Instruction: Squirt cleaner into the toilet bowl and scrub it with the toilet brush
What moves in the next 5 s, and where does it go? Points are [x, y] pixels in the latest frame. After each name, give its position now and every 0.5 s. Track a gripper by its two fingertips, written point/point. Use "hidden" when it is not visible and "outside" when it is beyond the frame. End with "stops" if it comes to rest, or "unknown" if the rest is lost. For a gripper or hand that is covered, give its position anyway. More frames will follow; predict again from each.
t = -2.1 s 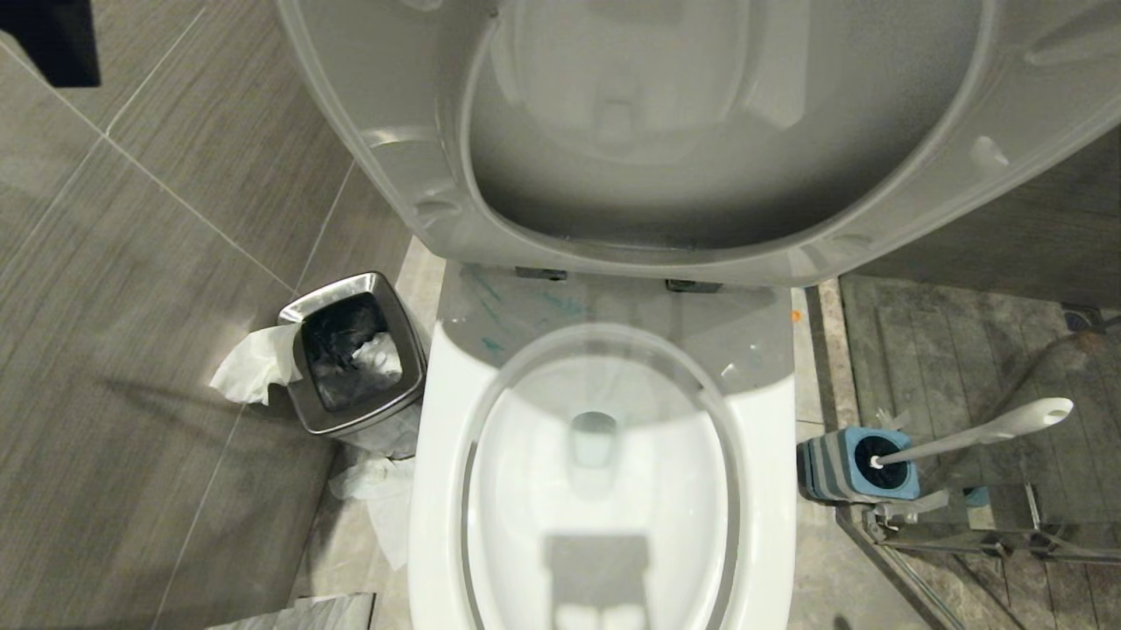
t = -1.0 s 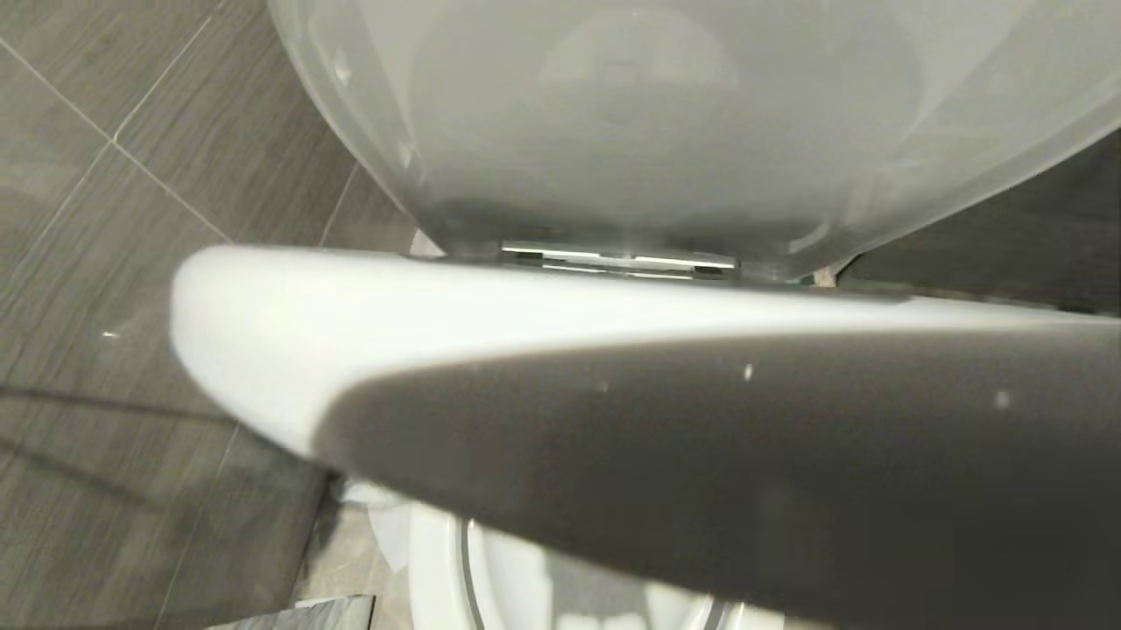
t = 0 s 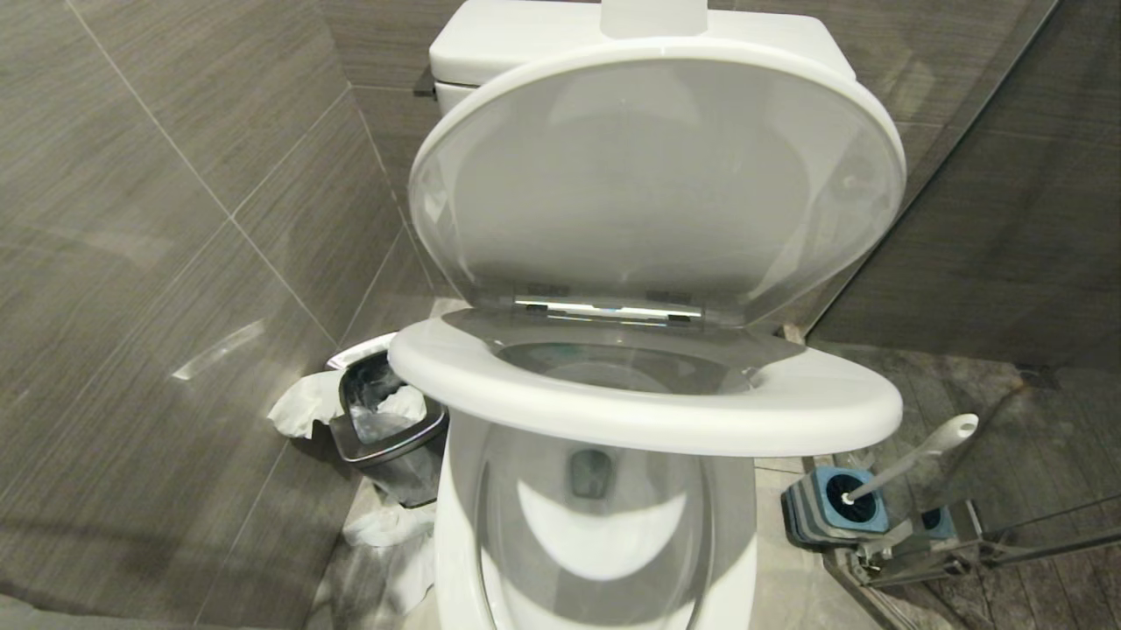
white toilet seat ring: [641, 382] [635, 407] [632, 433] [630, 456] [627, 481] hidden hidden hidden hidden hidden hidden
white toilet lid: [657, 185] [651, 215] [649, 237] [646, 289] [639, 406] [620, 472] [614, 481] [611, 481] stops
robot's left gripper: outside outside [335, 1]/outside [489, 195]/[491, 195] [487, 329]/[488, 330] [470, 413]/[472, 413] [476, 444]/[478, 444] [480, 471]/[482, 471] [482, 489]/[484, 489] [476, 512]/[478, 512] [468, 525]/[470, 525]

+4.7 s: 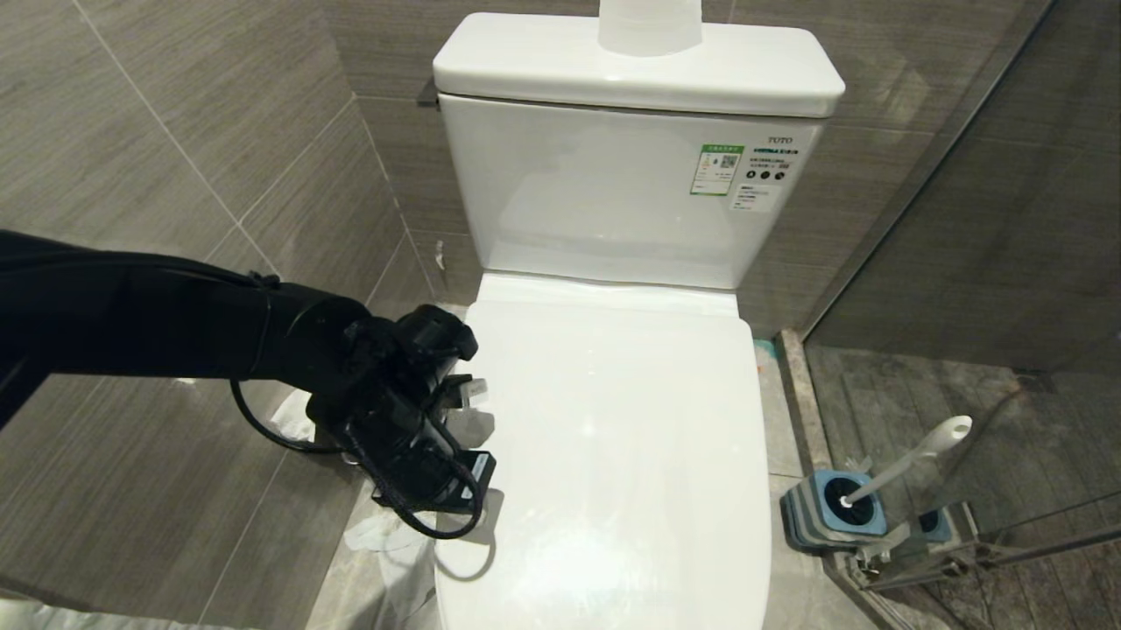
robot's left gripper: [472, 518]/[474, 518] [470, 511]/[472, 511] [459, 461]/[461, 461] [451, 404]/[453, 405] [284, 230]/[286, 231] outside outside stops

